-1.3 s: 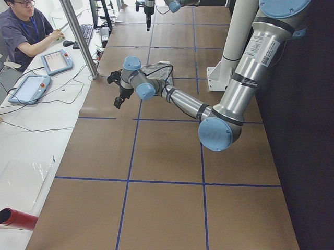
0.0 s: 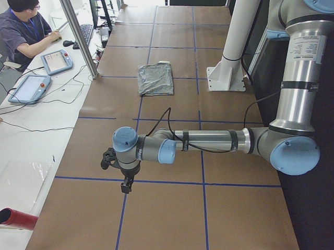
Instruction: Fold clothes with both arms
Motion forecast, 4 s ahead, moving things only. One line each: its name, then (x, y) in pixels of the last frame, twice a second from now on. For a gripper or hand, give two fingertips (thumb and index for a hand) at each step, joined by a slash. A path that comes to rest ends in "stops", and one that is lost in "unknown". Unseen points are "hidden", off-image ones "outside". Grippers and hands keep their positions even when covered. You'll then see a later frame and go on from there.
green-handled reacher stick: (68, 22) (59, 18) (53, 15) (52, 15) (51, 15) (53, 15) (53, 15) (51, 15) (45, 14)
hand on the right: (57, 32)/(62, 35) (54, 31)/(58, 34) (52, 30)/(55, 33) (51, 30)/(55, 33) (51, 30)/(55, 33) (52, 30)/(56, 33) (53, 30)/(56, 33) (51, 30)/(55, 33) (48, 26)/(54, 30)
robot's left gripper: (126, 188)/(134, 170) (138, 184)/(143, 165) (136, 175)/(142, 157) stops
robot's right gripper: (167, 7)/(166, 1) (168, 7)/(168, 2) (168, 7)/(168, 2) (168, 7)/(168, 1) (172, 9)/(172, 4) stops

